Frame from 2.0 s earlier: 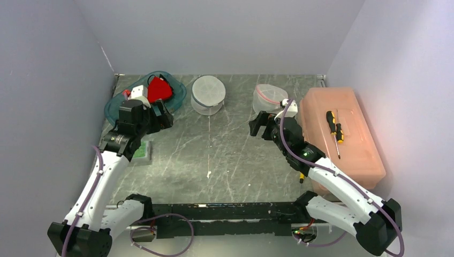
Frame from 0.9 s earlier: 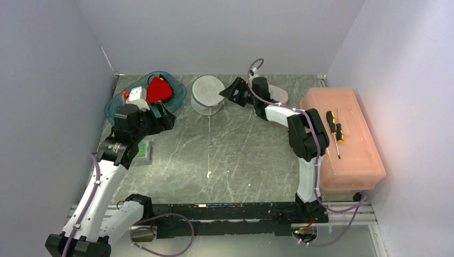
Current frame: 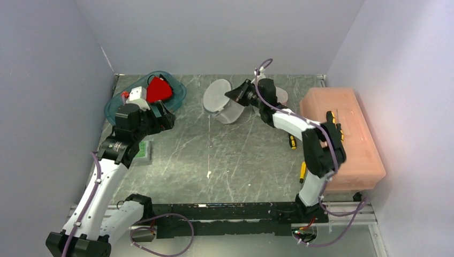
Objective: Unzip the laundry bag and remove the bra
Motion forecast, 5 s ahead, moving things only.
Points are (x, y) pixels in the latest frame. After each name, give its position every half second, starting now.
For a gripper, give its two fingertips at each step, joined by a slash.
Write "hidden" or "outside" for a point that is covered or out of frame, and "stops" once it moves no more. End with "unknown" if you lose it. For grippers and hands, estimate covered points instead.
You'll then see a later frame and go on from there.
white mesh laundry bag with grey zipper: (223, 102) (230, 116) (237, 138) (240, 140) (239, 142) (236, 143) (229, 144) stops
robot's left gripper: (156, 120)/(175, 116) (188, 141)/(201, 134) (212, 155)/(222, 144) (223, 152)/(230, 143) (229, 147)/(231, 145) (224, 139)/(225, 138) (219, 136)/(219, 136) (217, 139)/(218, 139) (210, 139)/(221, 138) (203, 153)/(213, 145) (207, 148)/(214, 142)
robot's right gripper: (226, 95)/(226, 95) (238, 126)/(238, 127) (248, 138)/(248, 138) (252, 142)/(252, 142) (248, 146)/(251, 148) (245, 135)/(260, 138) (246, 142)/(258, 144) (241, 144)/(249, 146) (242, 144)/(242, 144) stops

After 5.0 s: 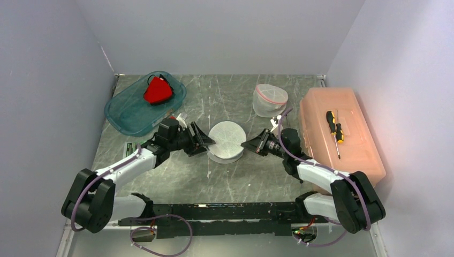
white mesh laundry bag with grey zipper: (226, 142) (227, 142) (224, 139) (216, 132) (216, 133) (216, 133) (216, 133) (216, 133) (216, 133) (216, 133) (224, 135)
robot's left gripper: (206, 149)/(214, 142) (211, 145)/(211, 145) (209, 141)/(209, 141) (204, 134)/(204, 134) (206, 134)/(206, 134) (206, 134)/(206, 134) (206, 134)/(206, 134) (206, 134)/(206, 134) (206, 133)/(206, 133) (206, 134)/(206, 134) (211, 133)/(211, 133)
robot's right gripper: (242, 144)/(242, 144) (242, 145)/(243, 146) (231, 146)/(244, 142) (231, 153)/(244, 149) (223, 152)/(235, 149) (218, 149)/(229, 146) (219, 146)/(226, 144) (218, 143)/(224, 142) (220, 142)/(220, 142) (226, 142)/(226, 142) (236, 147)/(237, 147)

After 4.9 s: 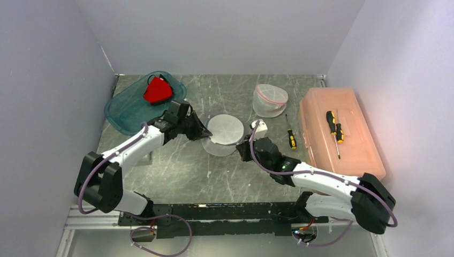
white mesh laundry bag with grey zipper: (223, 135) (231, 136) (230, 138) (230, 138) (229, 138) (231, 138) (236, 136) stops
robot's left gripper: (211, 134)/(211, 134) (219, 127)/(221, 126) (202, 142)/(216, 133) (214, 154)/(226, 145) (221, 145)/(221, 145) (220, 142)/(220, 142) (231, 130)/(231, 130) (214, 140)/(229, 140) (217, 151)/(230, 144) (226, 147)/(226, 147) (227, 145)/(227, 145)
robot's right gripper: (237, 146)/(237, 146) (237, 155)/(237, 155) (238, 158)/(238, 158) (229, 158)/(229, 158) (231, 158)/(231, 158) (240, 155)/(240, 155) (235, 157)/(235, 157) (233, 158)/(233, 158) (228, 158)/(229, 158) (229, 158)/(229, 158) (243, 156)/(243, 156)

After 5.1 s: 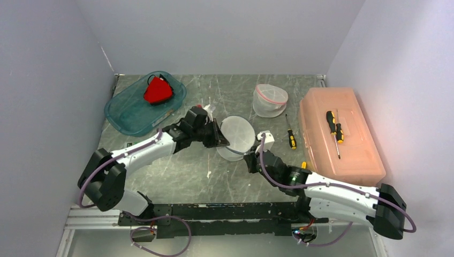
white mesh laundry bag with grey zipper: (236, 138) (237, 136) (233, 137) (230, 137) (228, 138) (229, 137) (229, 138) (229, 140) (227, 141) (225, 143) (223, 142)
robot's left gripper: (228, 143)/(228, 143) (227, 135)/(229, 135) (201, 143)/(216, 138) (212, 159)/(224, 149) (221, 151)/(221, 150) (222, 144)/(222, 144) (221, 138)/(221, 138) (207, 142)/(221, 139) (215, 155)/(229, 147) (219, 160)/(232, 148) (212, 164)/(224, 152)
robot's right gripper: (245, 156)/(245, 156) (239, 156)/(240, 155) (235, 158)/(236, 158) (227, 158)/(227, 158) (227, 160)/(227, 160) (234, 154)/(234, 154) (242, 150)/(242, 150) (244, 154)/(244, 154) (239, 156)/(239, 156) (233, 160)/(233, 160) (232, 157)/(232, 157)

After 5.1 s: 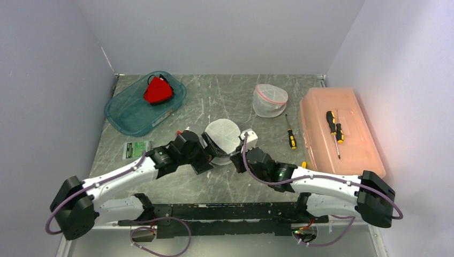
white mesh laundry bag with grey zipper: (223, 142) (224, 142) (227, 139) (240, 135) (239, 143) (239, 144) (238, 144) (235, 143) (234, 139) (226, 142) (224, 143)
robot's left gripper: (213, 166)/(226, 154) (223, 151)/(225, 149) (219, 145)/(219, 145) (231, 133)/(232, 133) (210, 145)/(223, 140) (215, 159)/(229, 151) (227, 150)/(227, 149) (224, 146)/(224, 146) (229, 133)/(230, 132) (211, 146)/(225, 140) (211, 158)/(225, 149)
robot's right gripper: (231, 157)/(231, 157) (230, 158)/(230, 158) (241, 151)/(241, 151) (240, 156)/(240, 156) (237, 163)/(237, 163) (229, 161)/(229, 161) (229, 161)/(229, 161) (242, 160)/(242, 160) (240, 158)/(240, 158) (234, 159)/(234, 159) (225, 157)/(225, 157)

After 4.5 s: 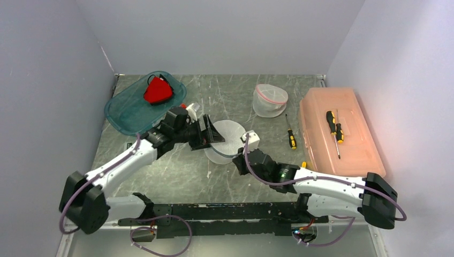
robot's left gripper: (211, 146)/(224, 140) (211, 158)/(225, 149) (213, 147)/(217, 144) (215, 145)/(215, 145) (213, 145)/(213, 145) (207, 150)/(219, 141) (190, 131)/(206, 126) (178, 141)/(193, 134) (175, 143)/(190, 136) (176, 144)/(190, 138) (189, 133)/(205, 128)
robot's right gripper: (233, 159)/(233, 159) (224, 157)/(224, 157) (222, 157)/(222, 157) (228, 157)/(228, 157) (237, 157)/(237, 157) (230, 161)/(245, 155) (237, 147)/(253, 143) (208, 148)/(219, 140) (206, 148)/(212, 144) (215, 147)/(217, 146) (226, 146)/(226, 146)

